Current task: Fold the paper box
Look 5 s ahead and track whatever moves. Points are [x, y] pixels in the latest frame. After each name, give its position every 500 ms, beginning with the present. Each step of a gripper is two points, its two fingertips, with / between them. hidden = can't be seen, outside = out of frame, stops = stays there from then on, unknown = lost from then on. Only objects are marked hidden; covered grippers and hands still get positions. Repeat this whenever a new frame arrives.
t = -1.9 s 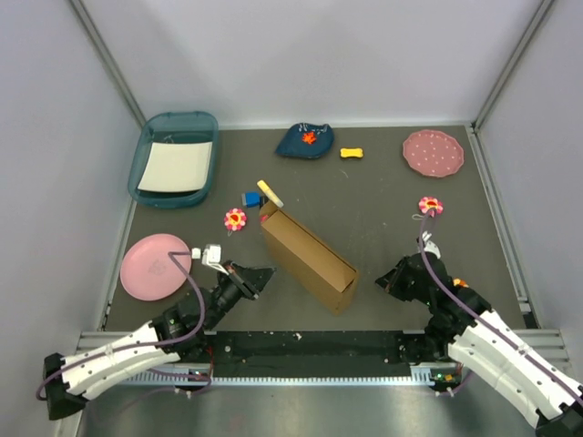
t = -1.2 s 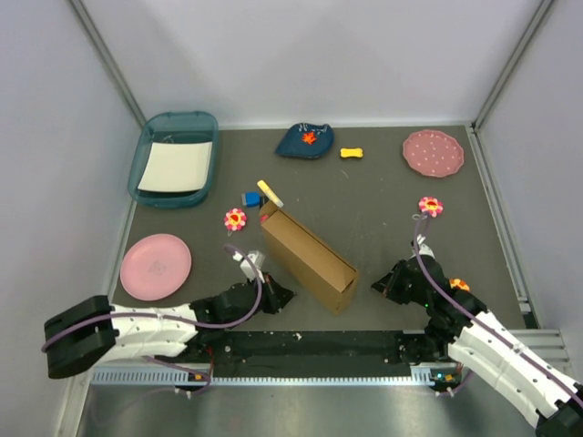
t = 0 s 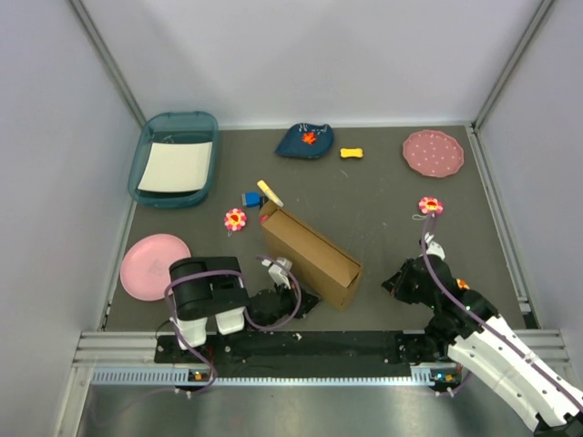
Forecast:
brown cardboard box: [312, 256] [319, 245] [331, 230] stops
robot's left gripper: [322, 297]/[322, 297] [333, 283]/[333, 283] [347, 267]/[347, 267] [344, 268]/[344, 268] [316, 276]/[317, 277] [261, 240]/[282, 242] [233, 204]/[255, 202] [234, 194]/[255, 194] [242, 191]/[262, 194] [248, 192]/[267, 197] [257, 190]/[276, 198]
robot's right gripper: [383, 284]/[383, 284] [385, 280]/[385, 280] [388, 274]/[388, 274] [396, 266]/[396, 266] [425, 231]/[425, 231] [403, 222]/[438, 226] [387, 225]/[413, 227] [382, 229]/[398, 229] [382, 229]/[389, 229] stops

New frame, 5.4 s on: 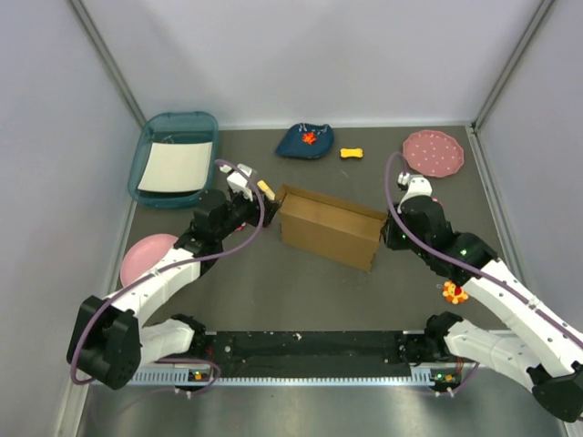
robot's left gripper: [266, 196]/[279, 202] [277, 198]/[277, 198] [277, 197]/[277, 197] [275, 201]/[275, 201] [275, 209]/[275, 209] [273, 210]/[273, 210] stops
robot's right gripper: [383, 229]/[385, 229] [383, 230]/[383, 230] [379, 230]/[379, 230] [378, 226]/[378, 226] [377, 224]/[377, 224] [377, 223]/[381, 224] [380, 217]/[383, 217] [381, 217]/[381, 217] [380, 218]/[380, 218] [380, 219]/[380, 219] [379, 223]/[379, 223]

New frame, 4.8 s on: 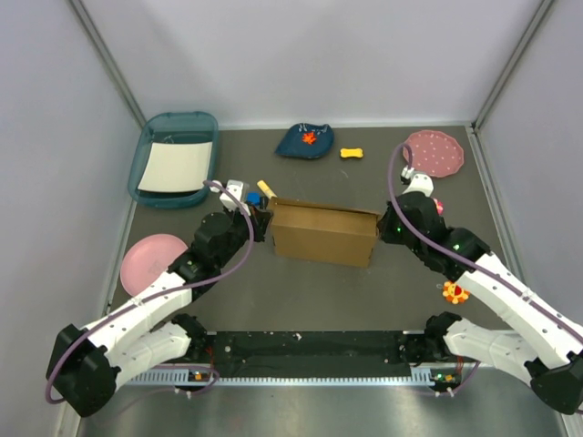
robot's left gripper: [272, 213]/[272, 213] [268, 216]/[268, 216] [271, 216]/[271, 216] [275, 219]/[275, 219] [271, 222]/[271, 222] [270, 222]/[270, 222] [269, 225]/[270, 225] [260, 217]/[274, 221] [264, 213]/[269, 214] [268, 214]/[268, 214] [271, 214]/[271, 214]

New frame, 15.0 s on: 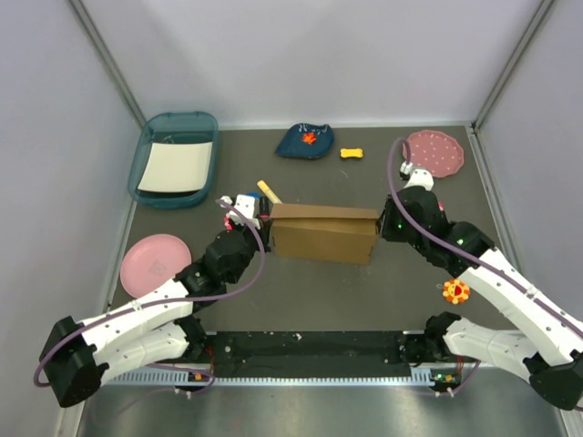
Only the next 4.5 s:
robot's left gripper: [271, 220]/[271, 220] [272, 220]/[272, 220] [272, 221]/[272, 221] [272, 220]/[272, 220] [269, 220]/[272, 221] [253, 208]/[271, 213] [261, 199]/[267, 199] [275, 195]/[275, 195] [289, 207]/[289, 207] [288, 207]/[288, 207]
robot's right gripper: [378, 221]/[382, 221] [379, 223]/[379, 223] [380, 228]/[385, 229] [377, 208]/[377, 208] [370, 219]/[370, 219] [372, 219]/[372, 219] [372, 220]/[372, 220] [372, 220]/[372, 220] [374, 220]/[374, 220] [378, 210]/[378, 210]

